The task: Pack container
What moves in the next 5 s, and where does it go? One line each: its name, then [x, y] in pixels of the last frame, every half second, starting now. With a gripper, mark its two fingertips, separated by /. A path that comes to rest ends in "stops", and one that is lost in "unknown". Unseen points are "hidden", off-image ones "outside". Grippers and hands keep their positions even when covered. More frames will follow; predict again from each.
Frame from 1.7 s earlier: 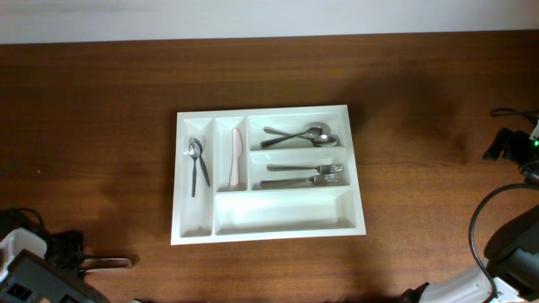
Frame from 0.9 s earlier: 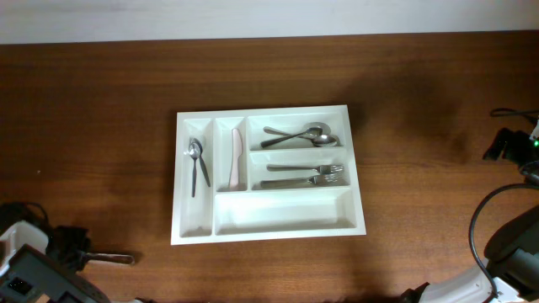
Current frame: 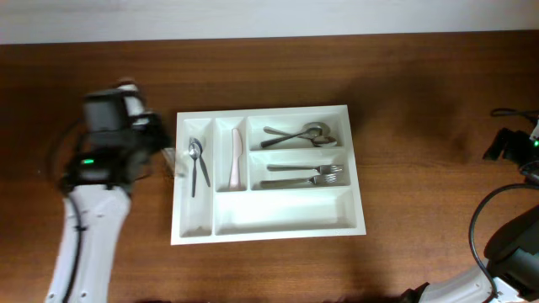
metal tongs: [157, 144] hidden hidden hidden hidden [299, 214] stops
robot's left gripper: [157, 124]/[160, 123] [242, 138]/[245, 139] [283, 163]/[290, 174] [289, 184]/[290, 187] [280, 192]/[283, 202] [280, 187]/[287, 208] [297, 114]/[316, 156] [217, 113]/[264, 148] [122, 182]/[189, 205] [92, 266]/outside [103, 280]/outside

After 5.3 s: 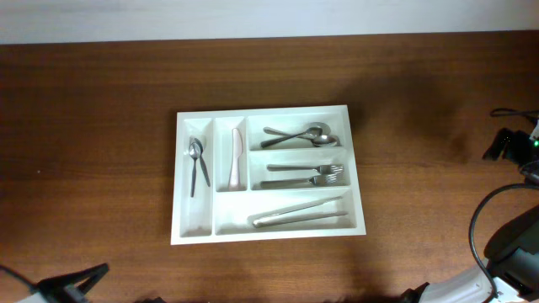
robot's left gripper: [115, 271]/outside [122, 228]/[180, 254] [82, 218]/[146, 216] [111, 205]/[171, 214] [117, 194]/[174, 202] [132, 183]/[183, 188] [130, 191]/[178, 189] stops

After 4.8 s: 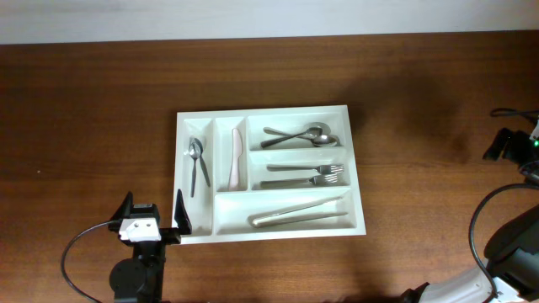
robot's right gripper: [486, 157]/[524, 178] [487, 156]/[525, 177] [503, 119]/outside [480, 64]/[531, 71] [427, 133]/[490, 126] [406, 174]/[470, 157] [409, 187]/[474, 171] [394, 179]/[451, 169] [387, 180]/[440, 172] [374, 186]/[420, 179] [374, 187]/[419, 180]

